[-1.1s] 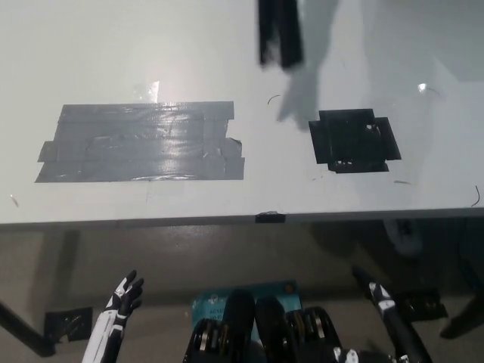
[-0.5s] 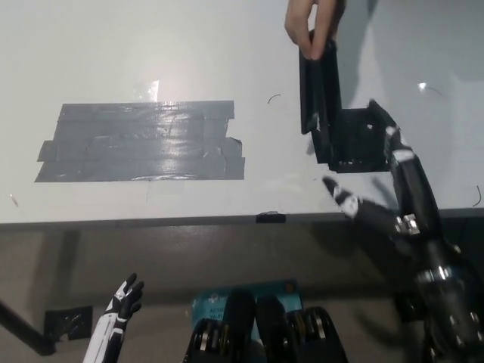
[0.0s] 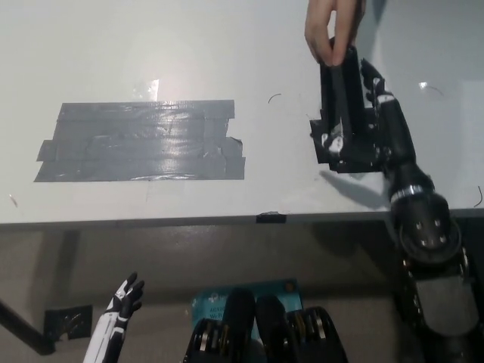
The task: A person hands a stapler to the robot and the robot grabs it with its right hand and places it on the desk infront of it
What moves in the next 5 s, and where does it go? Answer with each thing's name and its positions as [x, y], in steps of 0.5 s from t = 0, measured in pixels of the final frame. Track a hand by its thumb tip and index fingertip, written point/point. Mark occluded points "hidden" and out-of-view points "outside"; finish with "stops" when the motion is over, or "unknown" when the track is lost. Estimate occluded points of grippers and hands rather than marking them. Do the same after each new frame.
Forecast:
black stapler: [342, 95] [346, 95] [355, 103] [366, 108] [339, 118] [297, 138] [283, 155] [285, 166] stops
left robot hand: [141, 304]/[135, 273] [144, 290]/[139, 259] [147, 287]/[139, 255] [151, 288]/[140, 253] [155, 292]/[143, 254] [158, 297]/[144, 257] [160, 298]/[147, 258] [161, 296]/[152, 257] [160, 294]/[151, 255] [158, 286]/[148, 247] [151, 271]/[145, 240]
right robot hand: [324, 139]/[363, 61] [302, 123]/[361, 58] [323, 118]/[360, 87] [340, 123]/[362, 107] [320, 136]/[336, 113] [287, 157]/[292, 123] [281, 173]/[276, 130] [286, 183]/[274, 126] [300, 167]/[287, 104] [321, 68]/[338, 0] [378, 63]/[422, 32]
human hand: [327, 64]/[337, 64] [334, 58]/[343, 58] [347, 67]/[357, 68] [366, 70]/[377, 73] outside outside outside outside outside outside outside

